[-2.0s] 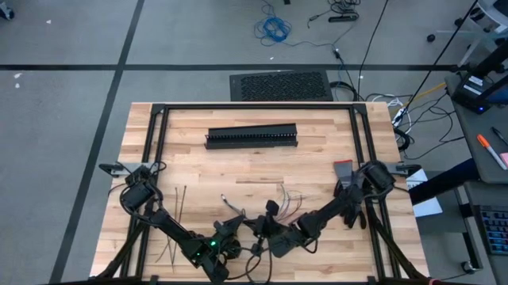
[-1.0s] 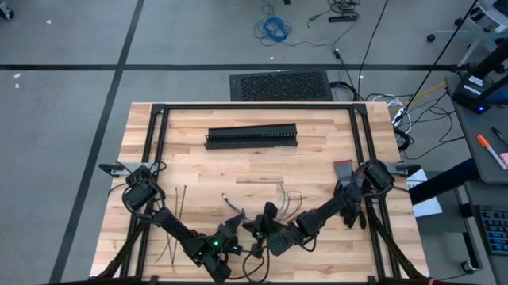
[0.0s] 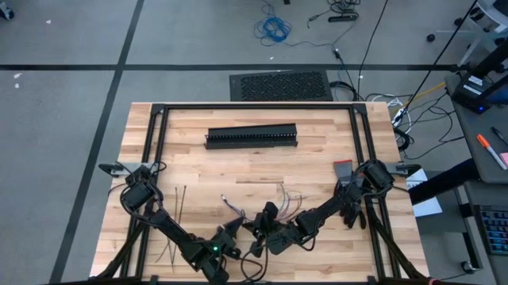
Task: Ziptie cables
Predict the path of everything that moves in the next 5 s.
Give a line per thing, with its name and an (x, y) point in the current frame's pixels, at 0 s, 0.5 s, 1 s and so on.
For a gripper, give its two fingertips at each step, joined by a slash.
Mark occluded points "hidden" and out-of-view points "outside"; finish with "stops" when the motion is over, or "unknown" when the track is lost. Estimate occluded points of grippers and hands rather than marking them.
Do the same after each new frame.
robot's right gripper: (243, 224)/(243, 224) (240, 225)/(240, 225) (244, 225)/(244, 224) (243, 229)/(245, 223) (247, 239)/(249, 231) (244, 230)/(246, 222) (241, 228)/(243, 223) (241, 227)/(241, 227) (243, 219)/(243, 219) (242, 212)/(242, 212) (239, 206)/(239, 206)

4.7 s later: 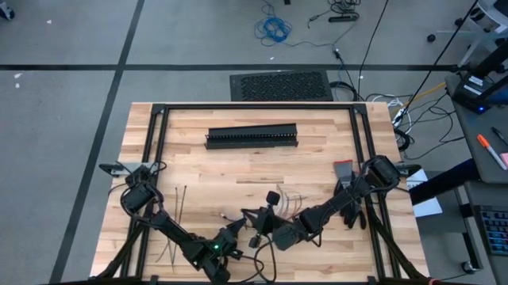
black zip tie: (245, 222) (245, 222) (247, 226) (245, 226) (245, 227) (243, 231) stops
robot's left gripper: (246, 222)/(246, 222) (246, 223)/(246, 223) (248, 228)/(248, 230) (241, 223)/(242, 228) (241, 232)/(242, 238) (239, 229)/(241, 235) (238, 226)/(240, 232) (245, 231)/(247, 237) (238, 228)/(240, 235) (242, 227)/(244, 234) (242, 226)/(244, 233)
robot's right gripper: (241, 208)/(241, 208) (241, 207)/(241, 207) (243, 210)/(243, 210) (246, 210)/(246, 210) (246, 211)/(246, 211) (247, 212)/(247, 212) (243, 218)/(243, 218) (242, 222)/(242, 222) (244, 229)/(244, 229) (240, 230)/(240, 230) (240, 222)/(240, 222)

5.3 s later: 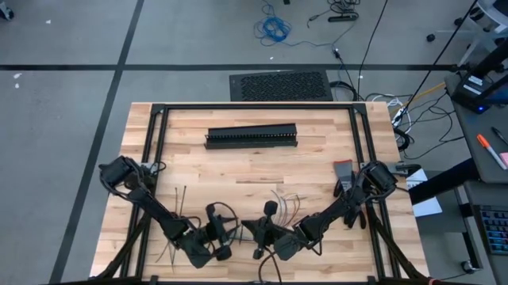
robot's left gripper: (239, 220)/(241, 226) (237, 221)/(239, 228) (241, 230)/(242, 237) (242, 228)/(243, 235) (241, 229)/(242, 236) (244, 226)/(245, 233) (245, 229)/(245, 230) stops
robot's right gripper: (241, 220)/(241, 220) (241, 220)/(241, 220) (241, 222)/(241, 222) (240, 225)/(240, 225) (241, 229)/(241, 229) (241, 232)/(241, 232) (239, 231)/(240, 231) (239, 229)/(239, 229) (243, 222)/(243, 222) (255, 234)/(257, 226) (243, 229)/(246, 221)

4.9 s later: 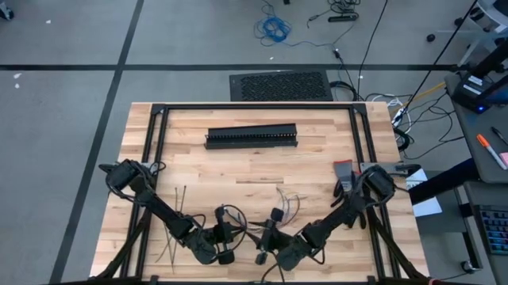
black zip tie: (245, 227) (245, 227) (245, 226) (245, 226) (245, 226) (245, 227) (248, 234) (250, 234) stops
robot's left gripper: (246, 230)/(246, 230) (247, 230)/(247, 230) (247, 230)/(247, 230) (247, 229)/(247, 229) (246, 231)/(246, 231) (247, 231)/(248, 231) (251, 239)/(251, 240) (252, 240)/(252, 241) (254, 238)/(254, 238) (254, 241)/(254, 242) (254, 242)/(254, 242)
robot's right gripper: (245, 230)/(248, 222) (239, 230)/(242, 222) (241, 228)/(241, 228) (242, 220)/(242, 220) (242, 216)/(242, 216) (275, 247)/(277, 243) (258, 260)/(258, 252) (258, 241)/(260, 236) (263, 244)/(264, 241) (247, 253)/(247, 250) (252, 240)/(253, 237)

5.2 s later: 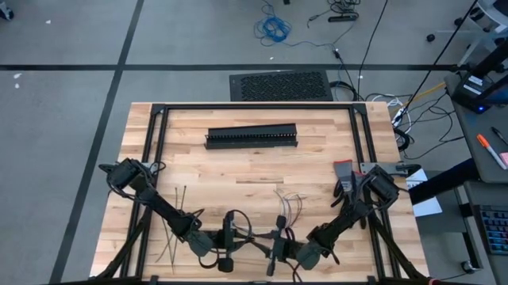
robot's right gripper: (249, 240)/(250, 235) (246, 237)/(247, 233) (248, 235)/(248, 235) (249, 230)/(249, 230) (250, 227)/(250, 227) (273, 224)/(273, 224) (263, 247)/(266, 239) (249, 236)/(250, 230) (252, 237)/(254, 232) (251, 234)/(251, 234) (253, 232)/(253, 232)

